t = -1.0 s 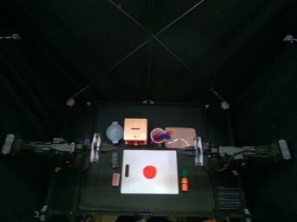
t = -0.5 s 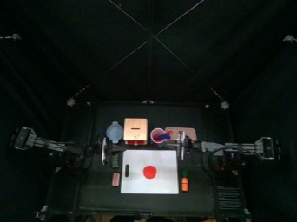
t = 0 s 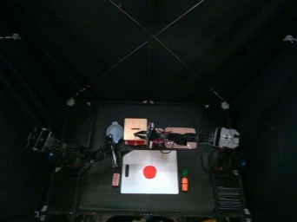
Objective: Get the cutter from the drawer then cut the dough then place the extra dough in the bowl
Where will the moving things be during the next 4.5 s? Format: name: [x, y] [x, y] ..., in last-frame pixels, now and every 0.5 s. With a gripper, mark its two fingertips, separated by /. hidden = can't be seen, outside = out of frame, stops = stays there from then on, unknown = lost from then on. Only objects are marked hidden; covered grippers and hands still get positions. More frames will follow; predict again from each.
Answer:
wooden drawer with red front: [135, 135] [135, 135] [135, 135] [135, 135] [135, 135] [135, 135] [135, 135] [135, 137] [135, 141] [135, 145]
left gripper: [133, 149]/[134, 150] [135, 148]/[135, 149] [134, 148]/[134, 150] [137, 148]/[136, 151] [136, 143]/[136, 146] [137, 144]/[136, 145] [137, 144]/[136, 145] [138, 146]/[138, 148] [139, 150]/[138, 152] [139, 154]/[138, 155]
right gripper: [134, 133]/[134, 135] [129, 129]/[129, 130] stops

